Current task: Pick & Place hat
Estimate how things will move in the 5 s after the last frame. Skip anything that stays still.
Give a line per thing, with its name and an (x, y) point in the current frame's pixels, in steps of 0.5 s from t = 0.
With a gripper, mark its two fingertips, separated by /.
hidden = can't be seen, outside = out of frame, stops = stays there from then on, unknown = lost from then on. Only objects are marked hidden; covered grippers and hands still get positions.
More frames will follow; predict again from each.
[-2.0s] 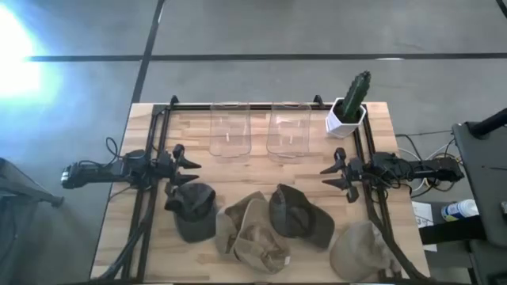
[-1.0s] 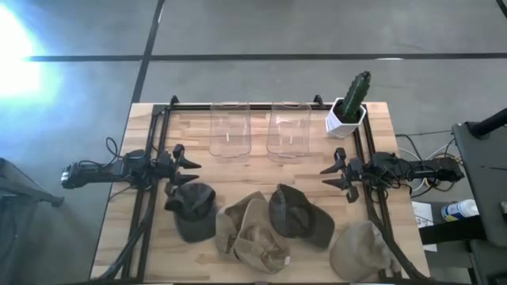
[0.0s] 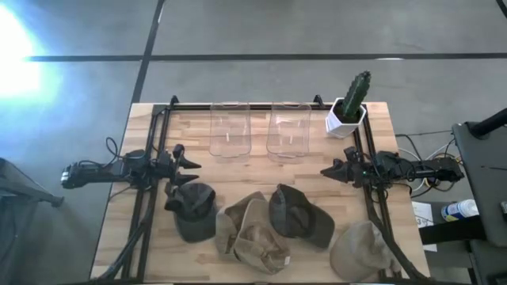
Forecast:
black cap: (300, 215) (300, 215) (300, 215) (300, 215) (291, 207) (287, 177) (288, 116) (295, 129) (293, 133) stops
robot's left gripper: (201, 168)/(199, 176) (201, 168)/(200, 177) (201, 168)/(200, 177) (201, 168)/(200, 177) (201, 168)/(200, 177) (201, 168)/(200, 177) (201, 168)/(200, 177) (201, 168)/(200, 177) (201, 168)/(200, 177) (201, 168)/(199, 176) (195, 155)/(191, 158)
robot's right gripper: (323, 174)/(320, 172) (321, 196)/(322, 194) (321, 206)/(322, 202) (315, 219)/(316, 215) (313, 220)/(313, 220) (298, 158)/(298, 158) (303, 130)/(303, 130) (312, 146)/(313, 146) (307, 139)/(311, 138) (294, 131)/(302, 129) (285, 128)/(292, 126)

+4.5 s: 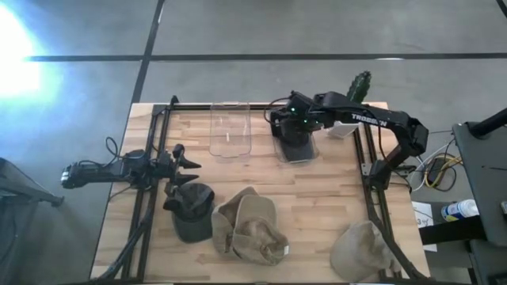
dark gray cap: (191, 211) (191, 211) (191, 211) (191, 211) (191, 211) (191, 211) (190, 208) (188, 201) (186, 193) (185, 188) (185, 188)
tan cap: (236, 222) (236, 222) (236, 222) (236, 222) (236, 222) (236, 222) (235, 210) (231, 180) (227, 151) (227, 131) (231, 126)
tan cap with white tag: (259, 232) (259, 232) (259, 232) (259, 232) (259, 232) (259, 232) (256, 227) (250, 213) (243, 200) (239, 192) (239, 193)
robot's left gripper: (201, 168)/(199, 176) (195, 155)/(191, 158) (194, 154)/(189, 155) (202, 174)/(202, 178) (203, 186)/(204, 190) (204, 188)/(205, 192) (205, 187)/(206, 190) (205, 186)/(206, 189) (206, 181)/(208, 185) (208, 174)/(210, 178) (209, 172)/(211, 175)
robot's right gripper: (294, 131)/(302, 129) (285, 128)/(292, 126) (280, 138)/(287, 135) (265, 161)/(268, 154) (250, 184)/(250, 177) (242, 192)/(240, 186) (240, 199)/(239, 194) (240, 182)/(240, 182) (240, 146)/(240, 146) (258, 94)/(258, 94) (258, 112)/(258, 112)

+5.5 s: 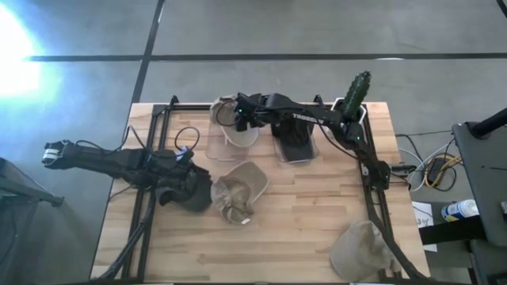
tan cap: (234, 121) (232, 125) (227, 128) (233, 152) (233, 142) (234, 143) (229, 144) (228, 145) (227, 146) (226, 145) (229, 136)
clear plastic bin: (228, 134) (227, 137) (225, 140) (228, 152) (232, 145) (233, 144) (227, 146) (227, 146) (226, 146) (225, 146) (229, 137)
robot's left gripper: (209, 171)/(211, 175) (209, 168)/(211, 171) (203, 170)/(206, 173) (199, 166)/(203, 169) (216, 166)/(219, 170) (225, 169)/(228, 173) (215, 168)/(217, 173) (205, 172)/(208, 177) (200, 172)/(204, 177) (200, 149)/(205, 152) (199, 134)/(205, 137)
robot's right gripper: (255, 121)/(255, 121) (252, 126)/(253, 126) (248, 131)/(248, 131) (254, 149)/(255, 149) (253, 138)/(253, 138) (249, 140)/(250, 140) (241, 142)/(242, 141) (237, 145)/(245, 140) (257, 180)/(260, 171) (235, 183)/(239, 175) (231, 168)/(238, 162)

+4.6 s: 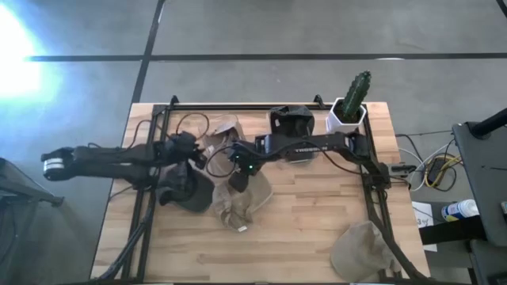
dark gray cap: (185, 188) (185, 188) (185, 188) (185, 188) (185, 188) (185, 188) (185, 188) (192, 183) stops
tan cap: (226, 145) (230, 134) (232, 129) stops
tan cap with white tag: (241, 199) (241, 199) (241, 199) (241, 199) (241, 199) (241, 199) (241, 197) (237, 172) (238, 102) (229, 113) (227, 114)
clear plastic bin: (225, 146) (229, 135) (231, 131) stops
robot's left gripper: (200, 144)/(205, 148) (202, 131)/(207, 134) (204, 127)/(209, 131) (200, 144)/(203, 148) (202, 171)/(205, 176) (202, 178)/(205, 182) (205, 178)/(207, 181) (207, 179)/(210, 182) (211, 178)/(211, 182) (211, 174)/(211, 177) (210, 174)/(211, 177)
robot's right gripper: (235, 181)/(240, 174) (228, 165)/(234, 159) (235, 180)/(240, 173) (263, 194)/(260, 184) (264, 210)/(259, 200) (264, 208)/(261, 198) (259, 202)/(259, 195) (254, 186)/(254, 186) (249, 124)/(249, 124) (237, 126)/(237, 126) (236, 123)/(236, 123)

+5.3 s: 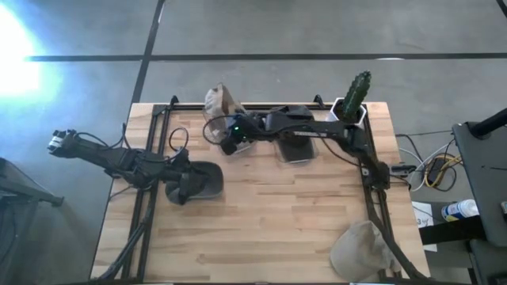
dark gray cap: (193, 181) (193, 181) (193, 181) (193, 181) (193, 181) (194, 180) (199, 190) (205, 195) (207, 196) (211, 196) (232, 185)
tan cap with white tag: (227, 115) (234, 123) stops
robot's left gripper: (210, 174)/(211, 177) (207, 177)/(209, 181) (199, 194)/(200, 199) (200, 198)/(201, 205) (200, 193)/(200, 201) (203, 188)/(204, 195) (207, 200)/(207, 200) (202, 193)/(202, 193) (200, 186)/(200, 187) (206, 185)/(206, 185) (213, 179)/(212, 183)
robot's right gripper: (231, 133)/(231, 133) (232, 142)/(234, 140) (226, 141)/(231, 133) (228, 154)/(230, 144) (231, 157)/(233, 147) (232, 158)/(234, 148) (238, 164)/(240, 155) (245, 171)/(245, 164) (239, 180)/(238, 170) (237, 192)/(235, 183) (241, 188)/(241, 188)

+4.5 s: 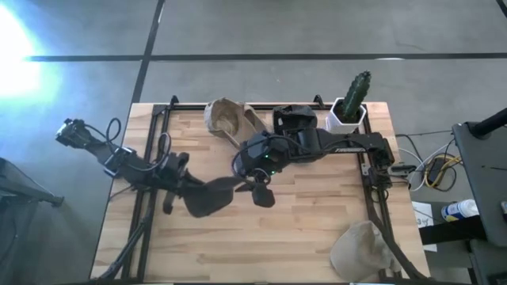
dark gray cap: (211, 196) (232, 185) (259, 167) (291, 143) (297, 136) stops
tan cap: (364, 252) (364, 252) (364, 252) (364, 252) (364, 252) (364, 252) (364, 252) (364, 252) (334, 235) (300, 214) (290, 204)
robot's left gripper: (206, 185)/(206, 185) (213, 179)/(212, 183) (210, 176)/(212, 184) (210, 175)/(213, 184) (210, 175)/(213, 183) (210, 175)/(213, 183) (210, 175)/(213, 183) (210, 176)/(213, 184) (210, 179)/(213, 187) (219, 199)/(223, 203) (236, 197)/(239, 197)
robot's right gripper: (237, 192)/(235, 183) (241, 188)/(241, 188) (283, 127)/(283, 127) (299, 133)/(299, 133) (299, 151)/(299, 149) (292, 159)/(294, 149) (320, 198)/(325, 190) (362, 245)/(368, 237) (339, 244)/(345, 238) (290, 205)/(297, 202) (279, 192)/(285, 190)

